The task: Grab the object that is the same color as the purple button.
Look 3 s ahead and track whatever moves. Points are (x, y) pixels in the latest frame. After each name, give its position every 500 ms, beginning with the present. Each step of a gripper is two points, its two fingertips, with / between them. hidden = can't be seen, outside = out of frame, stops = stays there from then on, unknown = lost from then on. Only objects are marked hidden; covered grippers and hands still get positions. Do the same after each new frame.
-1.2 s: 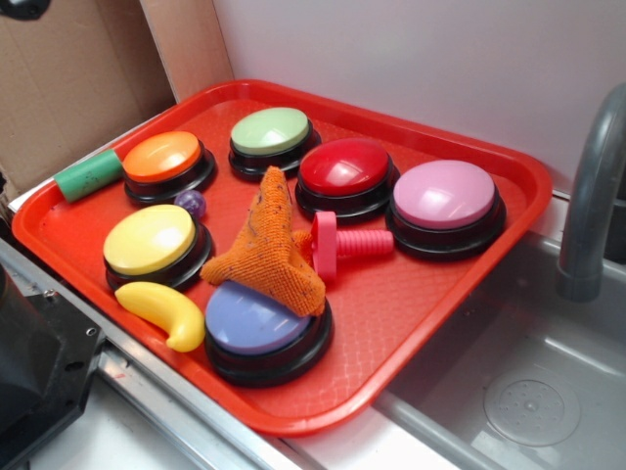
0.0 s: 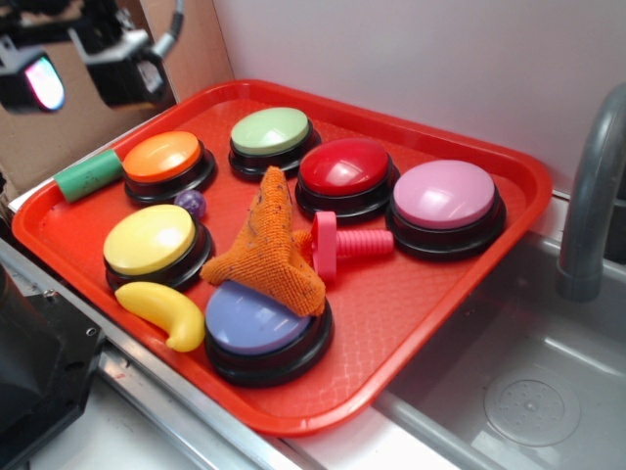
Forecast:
small purple ball: (190, 205) (190, 205) (190, 205) (190, 205) (188, 205) (185, 205) (174, 157)
robot's right gripper: (61, 114)/(141, 105) (101, 162)/(179, 152) (128, 184)/(200, 173) (148, 202)/(216, 196) (173, 214)/(229, 208) (181, 220)/(224, 213) (171, 167)/(215, 167)

